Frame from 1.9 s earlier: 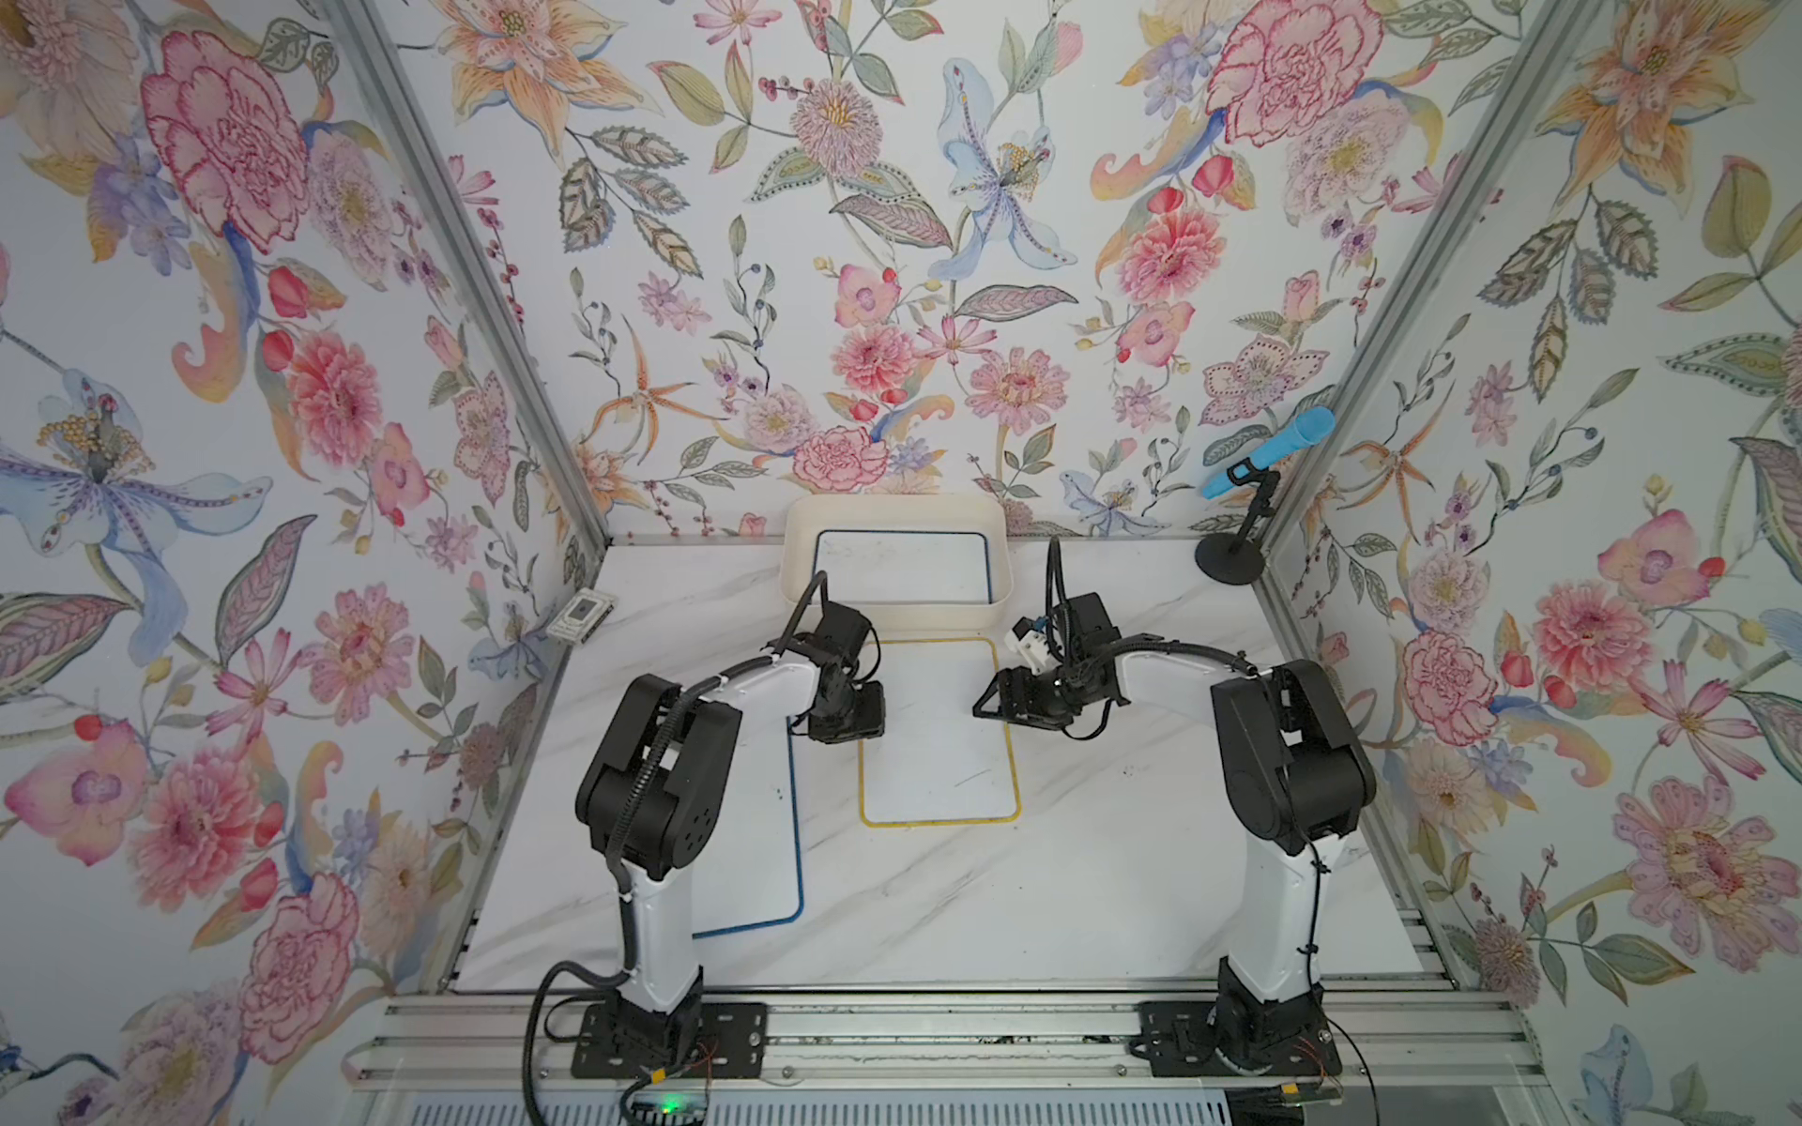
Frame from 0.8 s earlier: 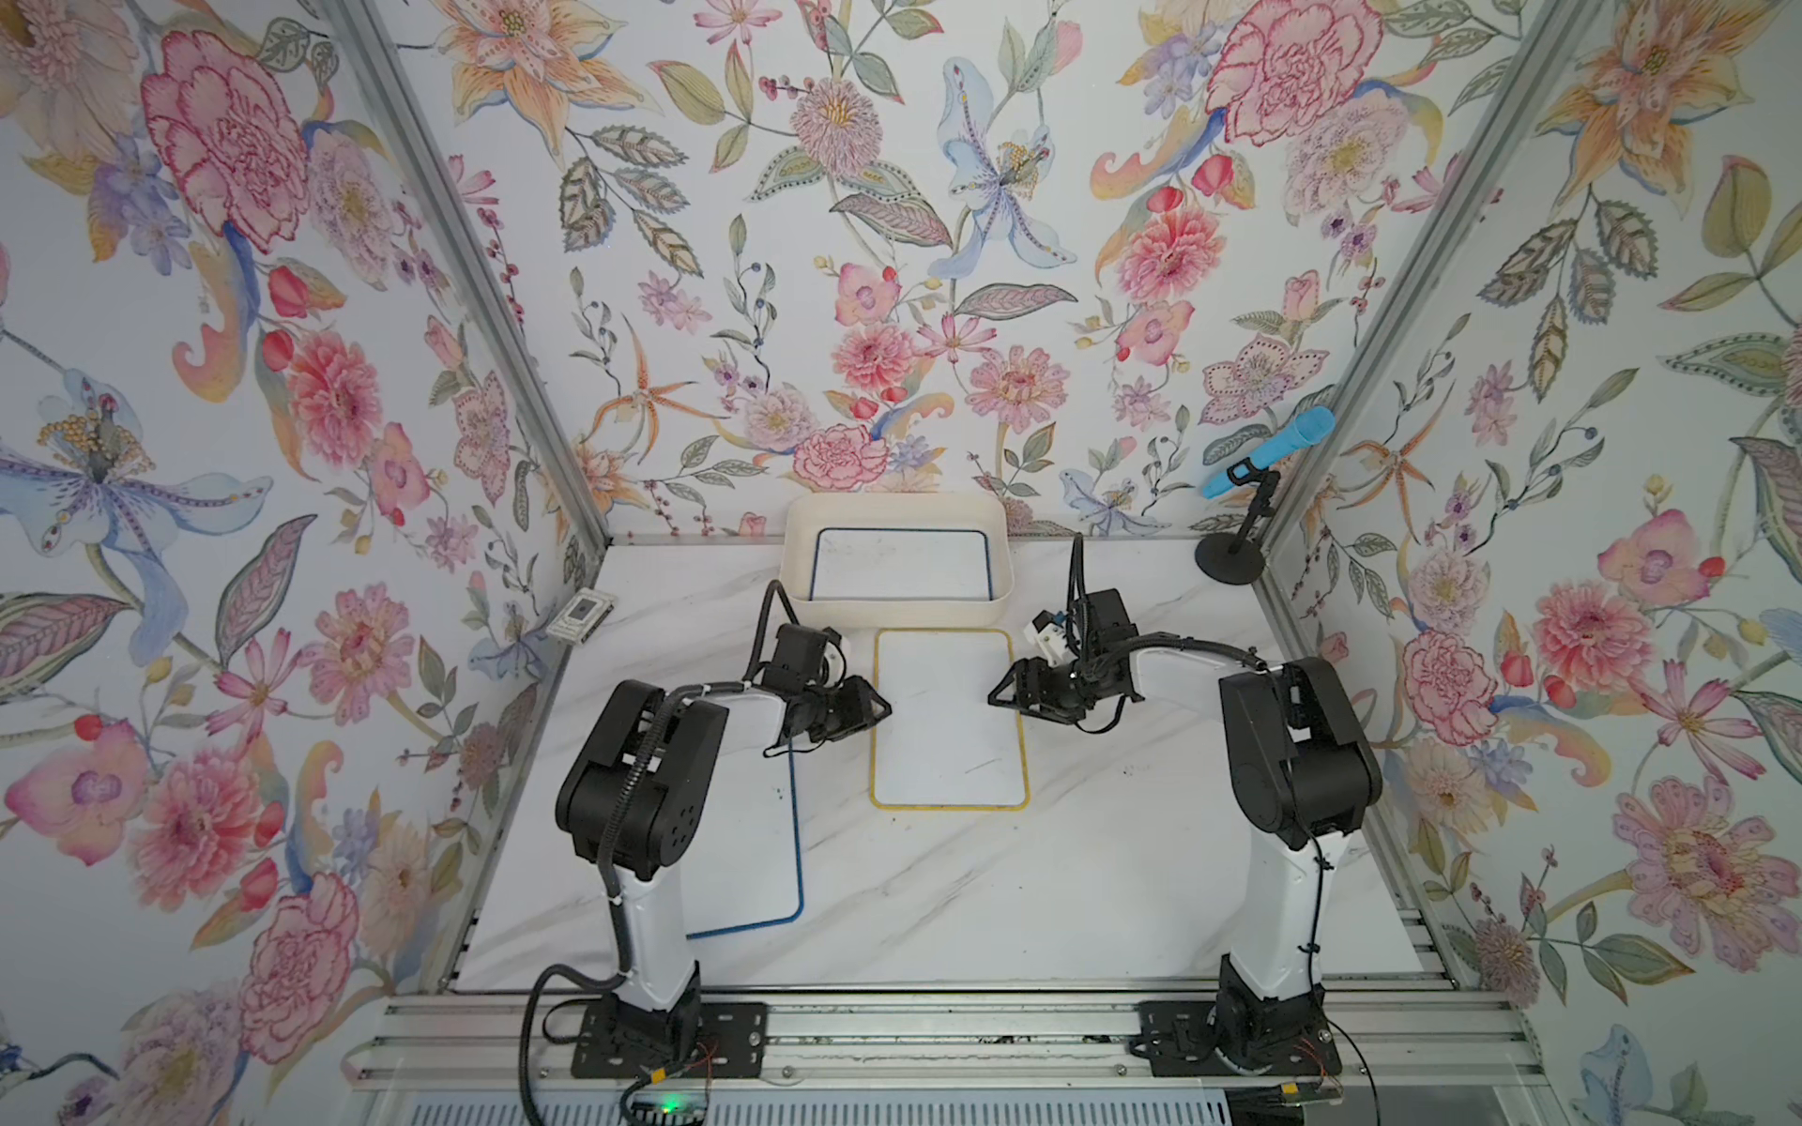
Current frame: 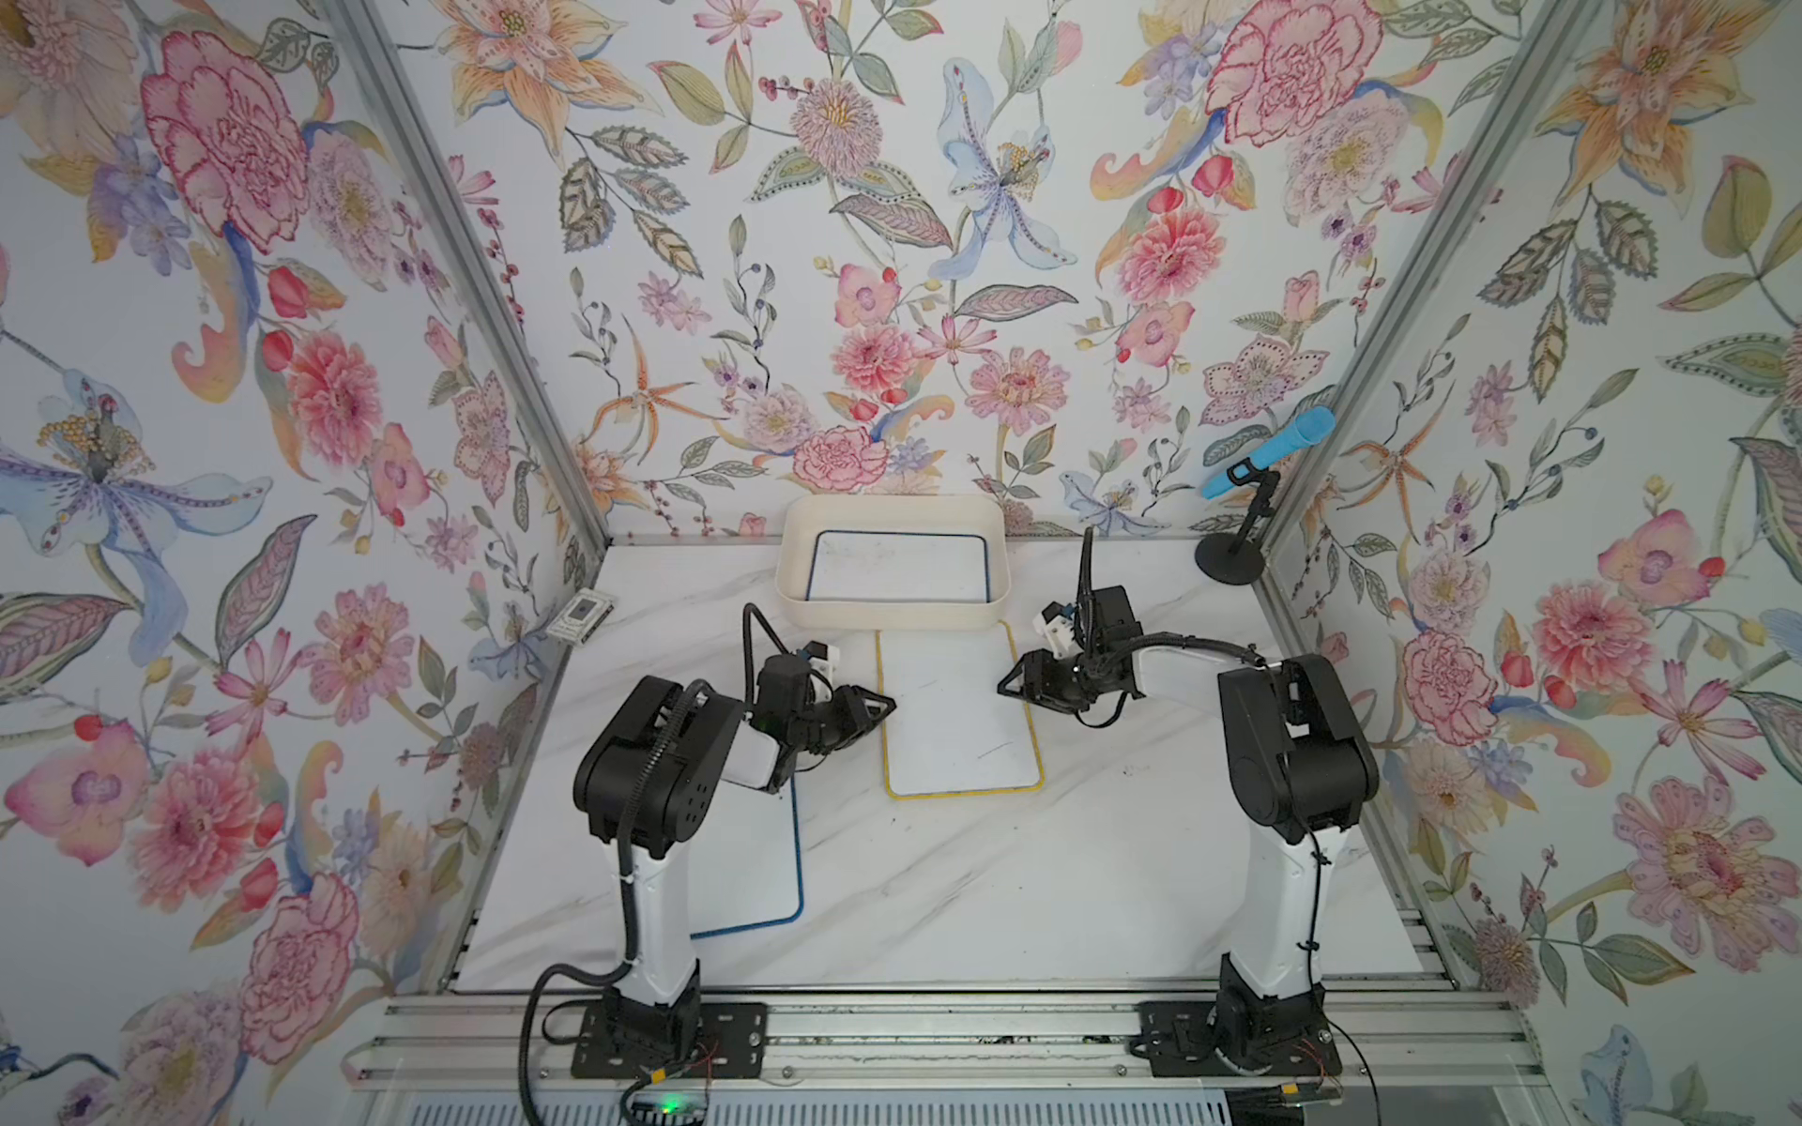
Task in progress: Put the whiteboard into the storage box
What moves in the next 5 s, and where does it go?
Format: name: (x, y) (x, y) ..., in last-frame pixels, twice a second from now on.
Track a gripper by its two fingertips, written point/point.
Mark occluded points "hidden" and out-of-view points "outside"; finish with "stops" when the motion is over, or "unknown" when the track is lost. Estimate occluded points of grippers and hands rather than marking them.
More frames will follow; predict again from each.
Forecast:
yellow-framed whiteboard: (955, 709) (938, 721) (940, 735) (892, 666) (849, 601) (876, 582) (892, 571) stops
robot's left gripper: (888, 712)/(900, 704) (914, 739)/(920, 731) (916, 751)/(922, 747) (878, 731)/(884, 727) (851, 607)/(856, 598) (888, 554)/(891, 544) (889, 575)/(903, 524) (920, 584)/(936, 529) (943, 597)/(961, 540) (771, 657)/(812, 604) (621, 775)/(677, 722)
robot's right gripper: (994, 697)/(1018, 706) (976, 699)/(994, 706) (979, 719)/(1005, 731) (1016, 725)/(1046, 748) (1017, 723)/(1049, 748) (1016, 723)/(1047, 748) (1015, 724)/(1045, 747) (1012, 731)/(1039, 755) (1007, 741)/(1034, 766) (985, 756)/(1021, 774) (915, 755)/(959, 760)

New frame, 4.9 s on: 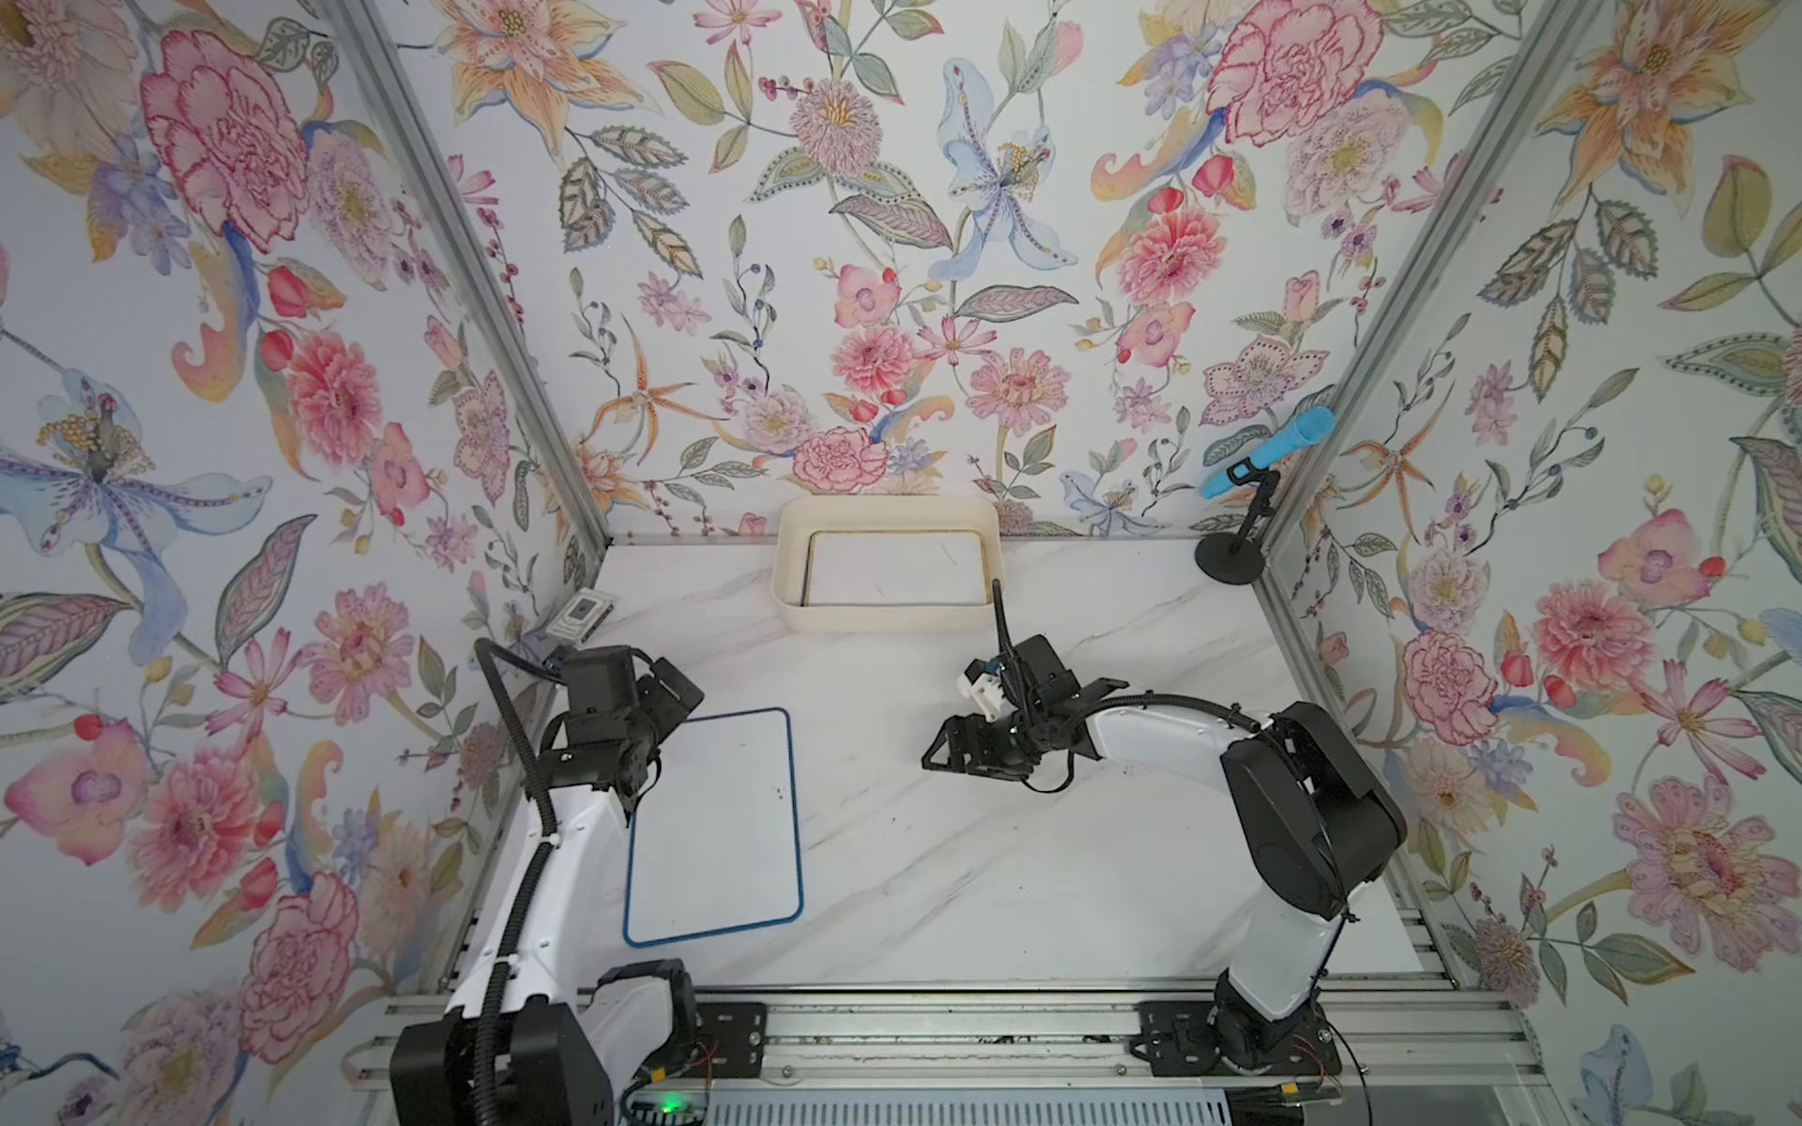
blue-framed whiteboard: (715, 822) (715, 822) (715, 822) (760, 825) (802, 830) (849, 828) (876, 809) (900, 785) (918, 774) stops
robot's left gripper: (626, 731)/(680, 678) (621, 832)/(682, 782) (620, 813)/(681, 770) (684, 797)/(739, 762) (724, 805)/(783, 774) (762, 796)/(819, 777) (819, 772)/(871, 756) (835, 764)/(886, 751) (830, 774)/(879, 763) (827, 793)/(878, 780) (843, 788)/(892, 771)
robot's right gripper: (924, 760)/(967, 767) (911, 748)/(954, 753) (924, 772)/(967, 777) (947, 760)/(990, 768) (939, 770)/(982, 776) (917, 792)/(962, 795) (928, 791)/(973, 798) (945, 721)/(986, 735) (966, 744)/(1011, 753) (965, 758)/(1011, 763) (949, 758)/(994, 764)

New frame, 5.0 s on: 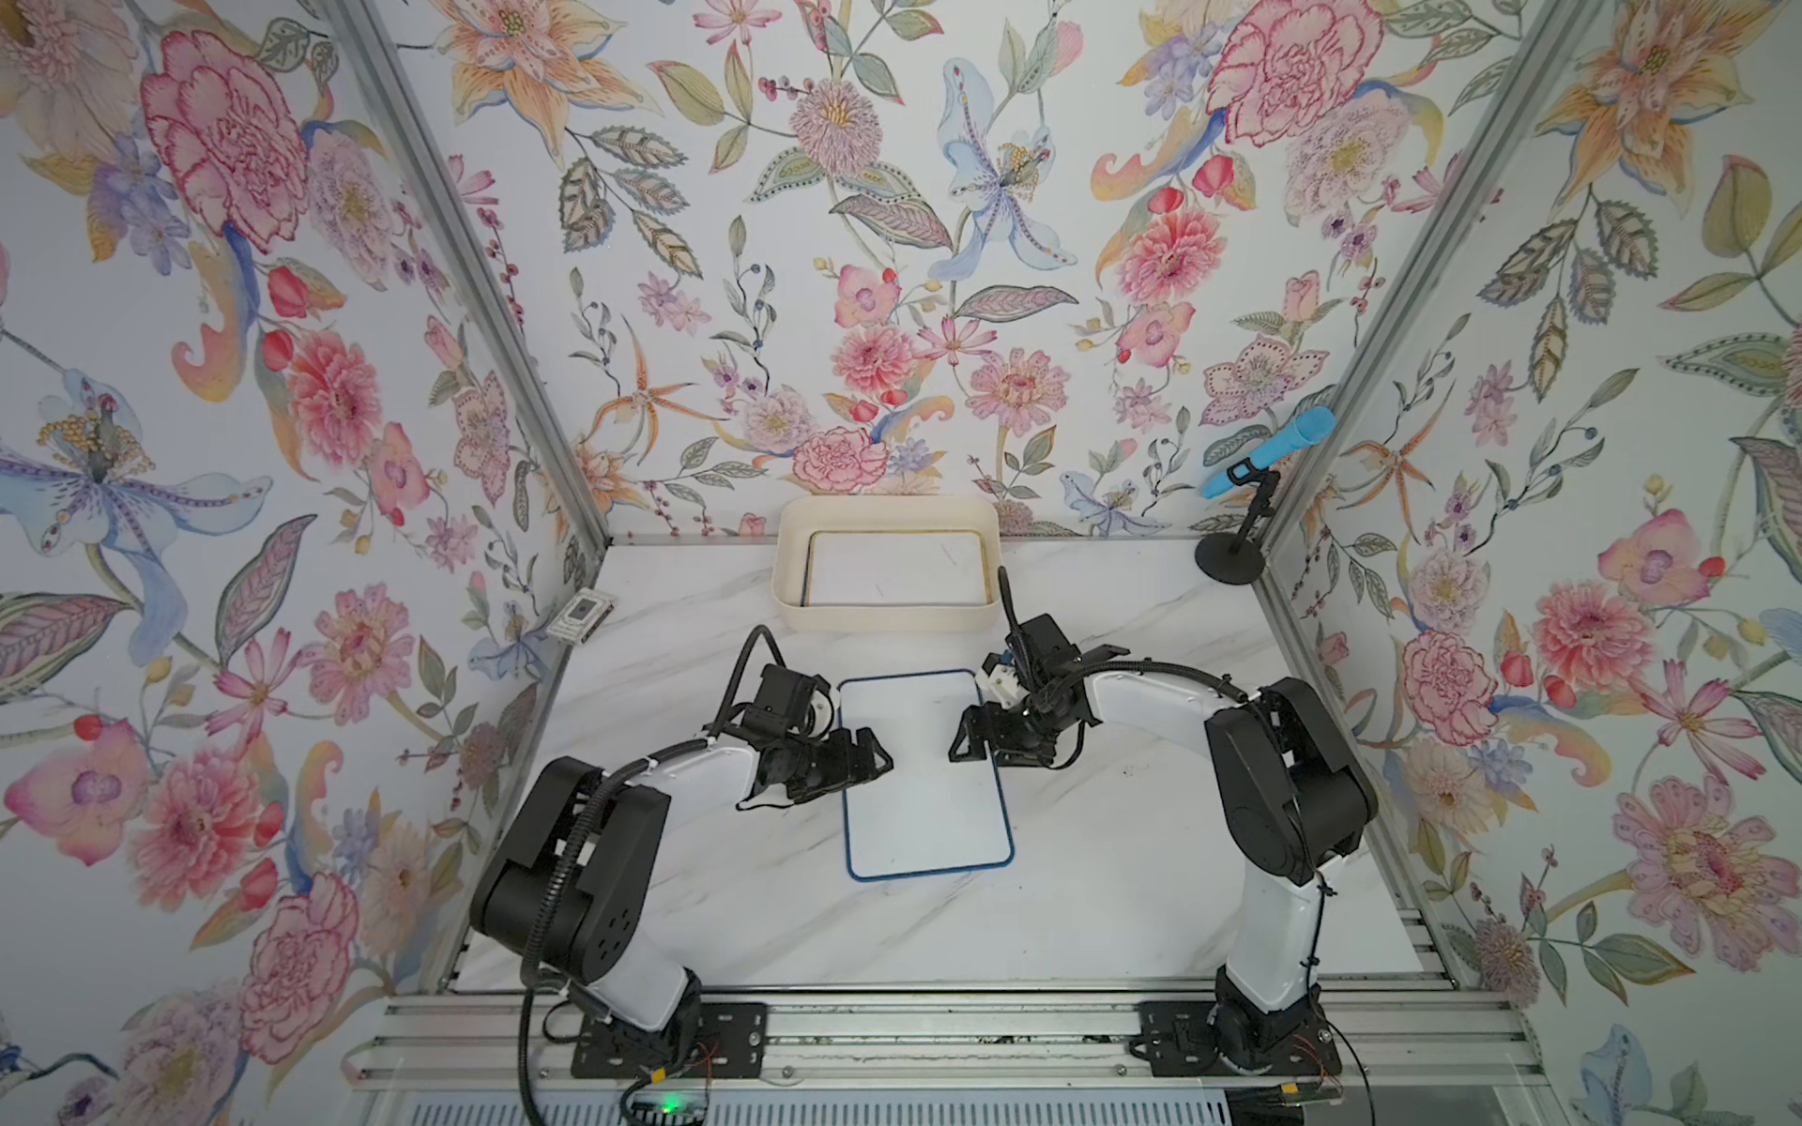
blue-framed whiteboard: (924, 771) (924, 762) (924, 750) (923, 740) (920, 741) (917, 744) (913, 746) (904, 746) (876, 763) (876, 794) (867, 721)
robot's left gripper: (843, 788)/(892, 771) (850, 782)/(895, 761) (856, 776)/(897, 753) (854, 776)/(887, 748) (854, 774)/(881, 747) (851, 782)/(872, 754) (851, 781)/(869, 752) (849, 781)/(867, 751) (851, 781)/(866, 755) (833, 795)/(852, 775) (830, 699)/(848, 678)
robot's right gripper: (949, 758)/(994, 764) (959, 744)/(994, 758) (960, 712)/(987, 721) (960, 711)/(986, 718) (960, 712)/(984, 718) (958, 710)/(979, 716) (956, 710)/(978, 716) (944, 710)/(969, 716) (928, 737)/(949, 745) (976, 741)/(999, 755) (992, 753)/(1016, 767)

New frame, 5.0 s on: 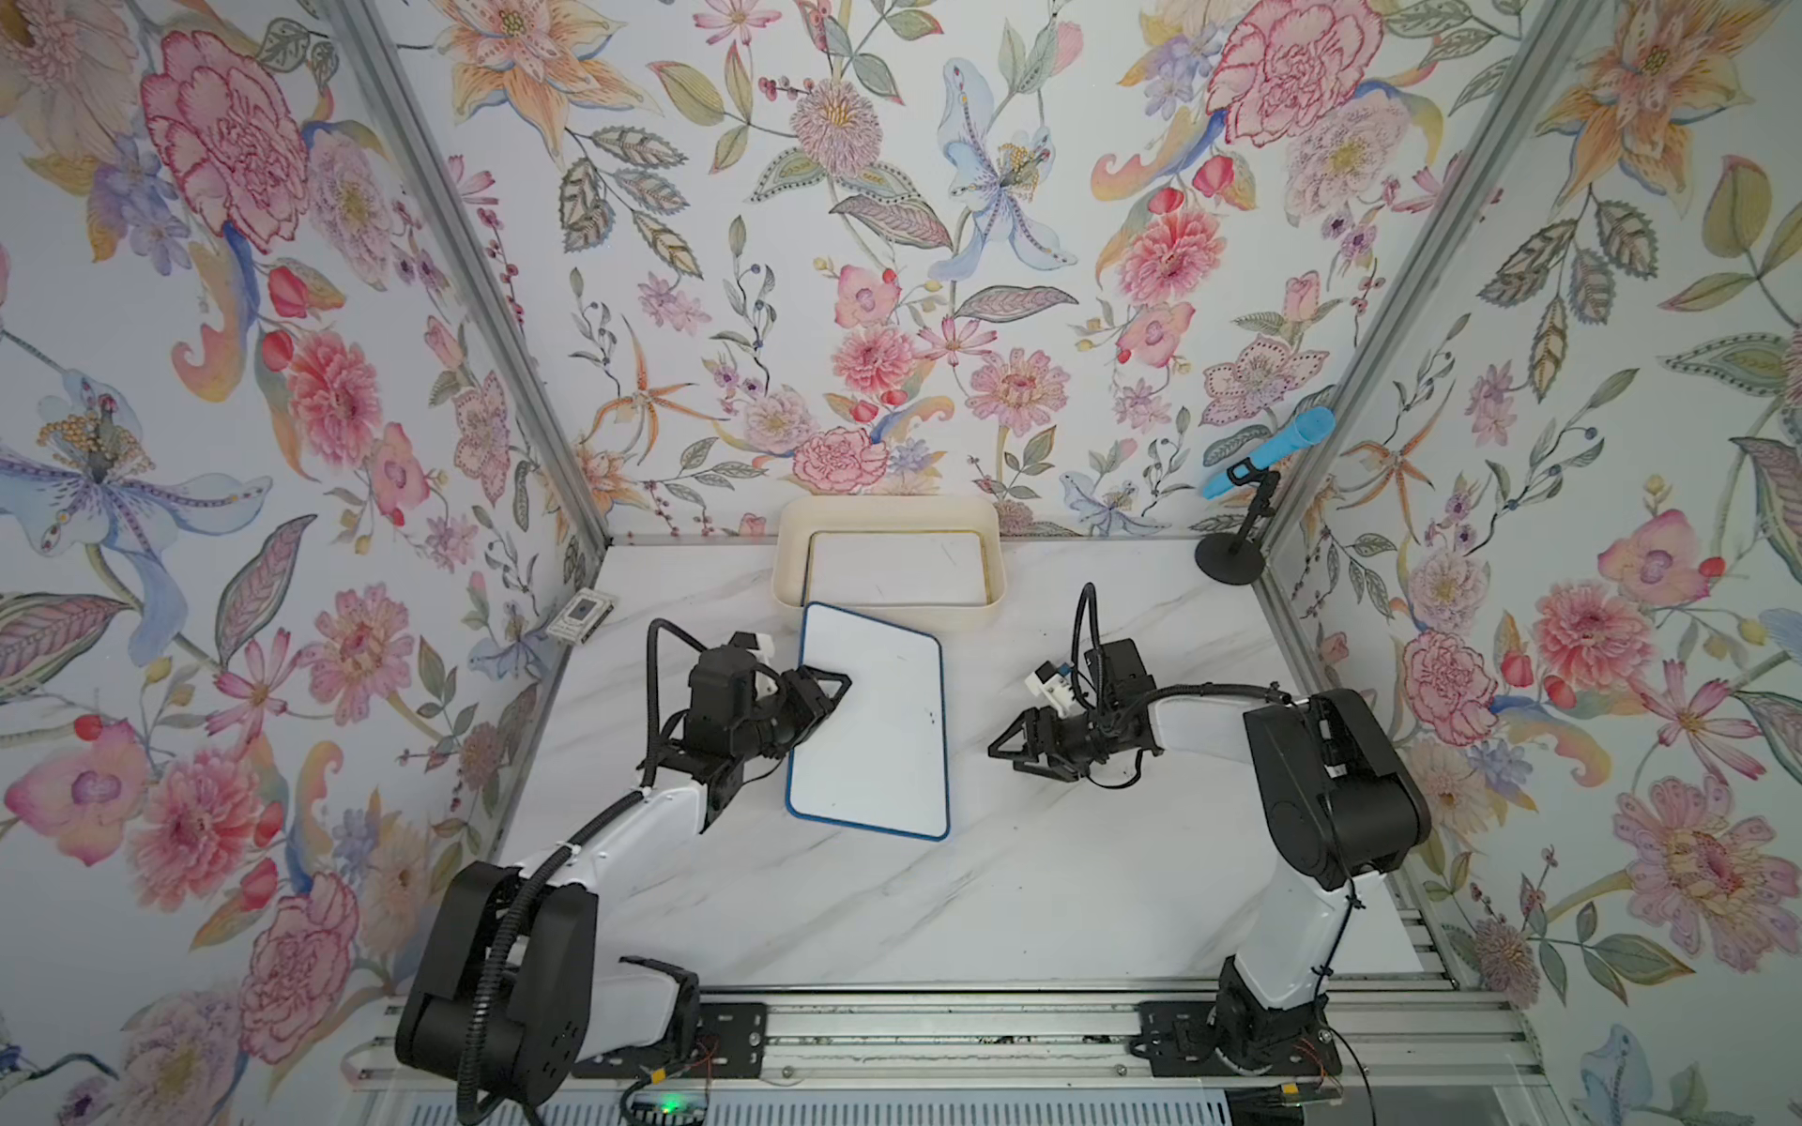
blue-framed whiteboard: (867, 721) (867, 631) (858, 589) (890, 571) stops
robot's left gripper: (830, 699)/(848, 678) (825, 619)/(838, 595) (817, 586)/(822, 557) (856, 556)/(859, 497) (866, 578)/(875, 522) (851, 619)/(883, 574) (789, 635)/(843, 609) (746, 668)/(805, 644) (619, 701)/(691, 672) (588, 746)/(665, 718) (613, 729)/(690, 713)
robot's right gripper: (992, 753)/(1016, 767) (992, 753)/(1015, 768) (979, 764)/(1002, 778) (967, 734)/(995, 750) (959, 680)/(988, 696) (939, 589)/(965, 608) (924, 612)/(954, 631) (920, 620)/(954, 635) (985, 668)/(1033, 664) (1118, 704)/(1194, 702) (1175, 715)/(1251, 729)

